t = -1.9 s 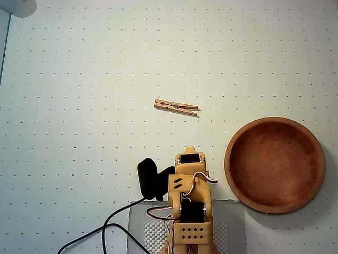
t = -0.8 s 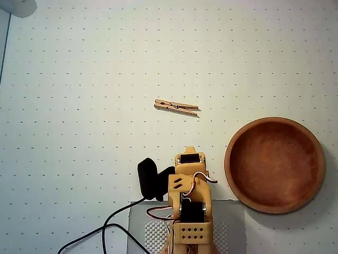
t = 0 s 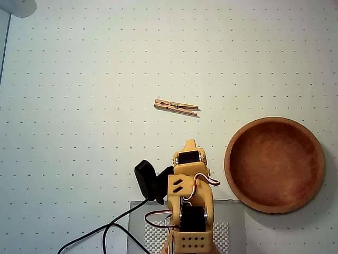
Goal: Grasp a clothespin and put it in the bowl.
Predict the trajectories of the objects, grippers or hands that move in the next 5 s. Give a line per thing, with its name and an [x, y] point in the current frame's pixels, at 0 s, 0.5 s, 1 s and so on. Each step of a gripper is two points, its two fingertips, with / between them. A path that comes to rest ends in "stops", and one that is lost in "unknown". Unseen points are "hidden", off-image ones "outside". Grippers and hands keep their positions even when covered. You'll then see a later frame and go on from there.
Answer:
gripper: [191, 139]/[191, 139] [195, 113]/[195, 113] [196, 76]/[196, 76] [195, 68]/[195, 68] [194, 92]/[194, 92] [176, 104]/[176, 104] [170, 107]/[170, 107] [169, 117]/[169, 117] [170, 106]/[170, 106] [186, 103]/[186, 103] [212, 103]/[212, 103]

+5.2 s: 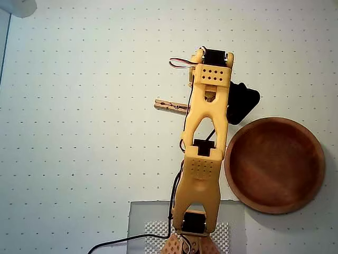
gripper: [211, 93]/[211, 93] [196, 76]/[196, 76] [167, 77]/[167, 77] [158, 86]/[158, 86] [154, 89]/[148, 101] [154, 107]/[148, 119] [166, 105]/[159, 117] [181, 104]/[173, 114] [189, 108]/[183, 119] [195, 98]/[188, 109] [192, 91]/[186, 103]

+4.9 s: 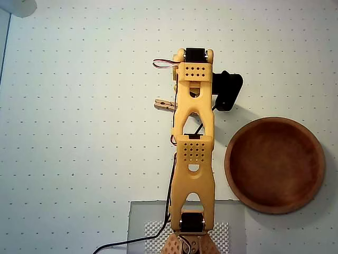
gripper: [194, 91]/[188, 103] [176, 92]/[171, 103] [174, 92]/[168, 104] [171, 98]/[166, 110] [171, 98]/[163, 115] [170, 98]/[163, 118] [171, 102]/[163, 121] [171, 103]/[163, 122] [171, 104]/[165, 118] [171, 104]/[169, 109] [171, 93]/[169, 97]

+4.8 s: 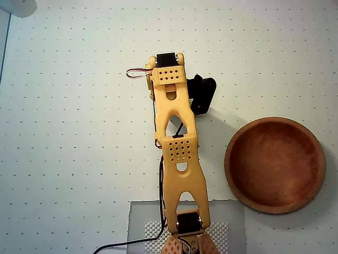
gripper: [171, 102]/[169, 107] [170, 77]/[168, 83] [171, 75]/[166, 81] [213, 123]/[207, 125] [255, 132]/[248, 130] [269, 142]/[263, 138] [258, 159]/[253, 154] [271, 161]/[266, 156] [290, 165]/[286, 160] [284, 168]/[280, 163] [271, 159]/[266, 154]

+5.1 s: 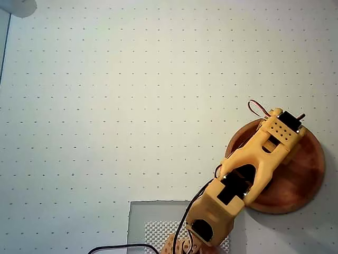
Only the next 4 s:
gripper: [271, 158]/[266, 154] [271, 159]/[263, 152] [288, 137]/[288, 137] [227, 94]/[227, 94] [202, 88]/[202, 88] [199, 97]/[199, 97] [189, 108]/[189, 108] [187, 143]/[187, 143] [187, 149]/[187, 149]

